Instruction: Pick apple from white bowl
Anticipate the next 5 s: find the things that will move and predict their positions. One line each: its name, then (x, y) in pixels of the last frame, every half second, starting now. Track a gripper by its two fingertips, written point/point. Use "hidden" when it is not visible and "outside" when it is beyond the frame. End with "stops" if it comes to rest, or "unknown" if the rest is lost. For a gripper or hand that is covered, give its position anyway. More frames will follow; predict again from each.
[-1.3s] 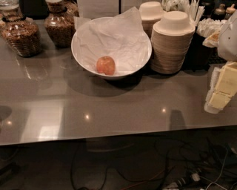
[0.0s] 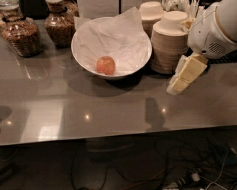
robot gripper: (171, 92)/(181, 26) (149, 79)/(157, 19) (135, 71)/(142, 13) (129, 68)/(135, 10) (123, 63)/(127, 20) (116, 58)/(118, 31) (112, 62)/(114, 38) (109, 66)/(110, 44) (107, 69)/(107, 48) (104, 73)/(104, 50) (103, 74)/(103, 52)

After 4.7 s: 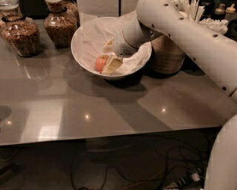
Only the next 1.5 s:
robot gripper: (103, 74)/(103, 50) (102, 74)/(101, 54) stops

